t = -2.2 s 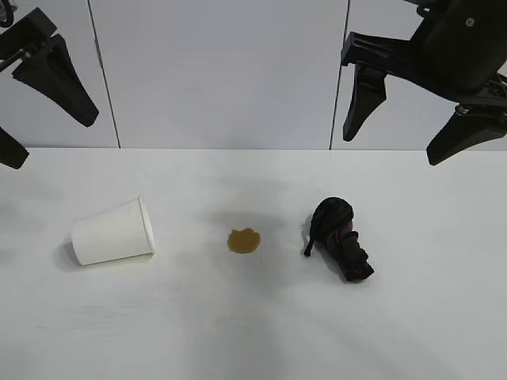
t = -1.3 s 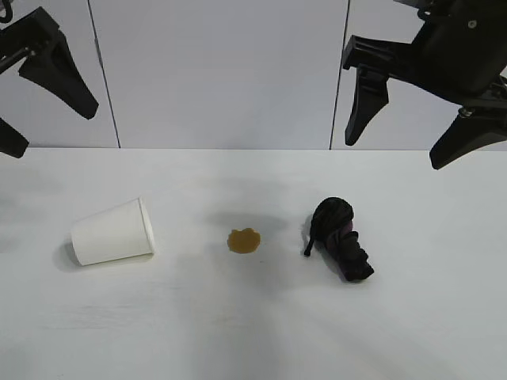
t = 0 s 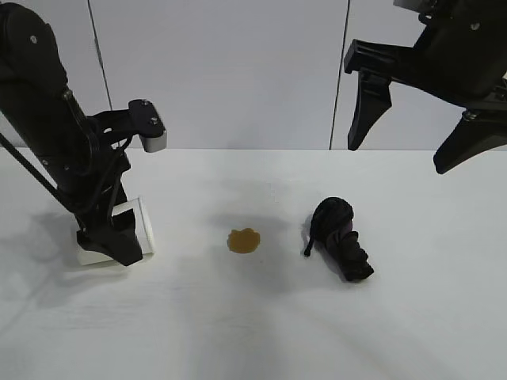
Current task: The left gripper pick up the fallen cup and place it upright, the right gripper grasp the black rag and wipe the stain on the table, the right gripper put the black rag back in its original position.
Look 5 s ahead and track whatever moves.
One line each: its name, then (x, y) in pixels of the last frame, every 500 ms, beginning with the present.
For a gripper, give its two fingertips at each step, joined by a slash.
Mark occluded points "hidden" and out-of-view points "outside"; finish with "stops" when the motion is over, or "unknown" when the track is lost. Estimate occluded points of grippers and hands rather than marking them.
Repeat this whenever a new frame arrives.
white paper cup: (114, 233) (120, 212) (131, 172) (144, 158) (154, 221) (149, 250) (132, 256) stops
black rag: (339, 238) (339, 238) (339, 238) (339, 238) (339, 238) (339, 238) (339, 238) (339, 238) (339, 238) (339, 239) (320, 223)
left gripper: (127, 226)/(135, 260) (137, 202)/(146, 231) (147, 161)/(153, 182) (157, 145)/(162, 161) (162, 201)/(169, 229) (160, 208)/(171, 249) (143, 159)/(133, 187) (108, 128)/(41, 164) (101, 135)/(32, 171) stops
right gripper: (352, 149)/(439, 172) (352, 149)/(439, 172) (351, 149)/(438, 172) (351, 150)/(438, 173) (350, 150)/(438, 173) (351, 151)/(439, 174) (351, 150)/(438, 172) (346, 164)/(428, 181) (336, 214)/(402, 223) (329, 230)/(371, 236) (311, 222)/(329, 223)

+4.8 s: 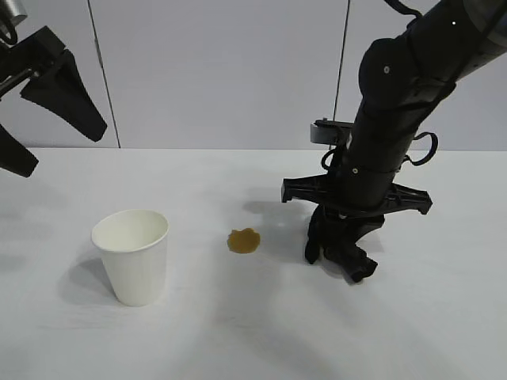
black rag: (340, 241) (277, 208) (229, 252) (230, 253) (232, 254) (270, 243) (298, 242) (314, 241) stops
left gripper: (101, 136)/(32, 172) (101, 136)/(32, 172) (101, 137)/(32, 173) (101, 137)/(32, 173) (100, 138)/(31, 173) (98, 140)/(29, 174) (98, 141)/(29, 176) (100, 140)/(31, 176) (105, 133)/(36, 173) (121, 127)/(51, 170) (142, 118)/(71, 166)
right gripper: (327, 241)/(347, 243) (273, 204)/(288, 205) (221, 250)/(237, 251) (223, 251)/(239, 252) (225, 252)/(241, 254) (261, 232)/(284, 234) (287, 188)/(347, 192) (315, 158)/(399, 174) (315, 164)/(400, 186) (314, 162)/(398, 184) (312, 159)/(396, 182)

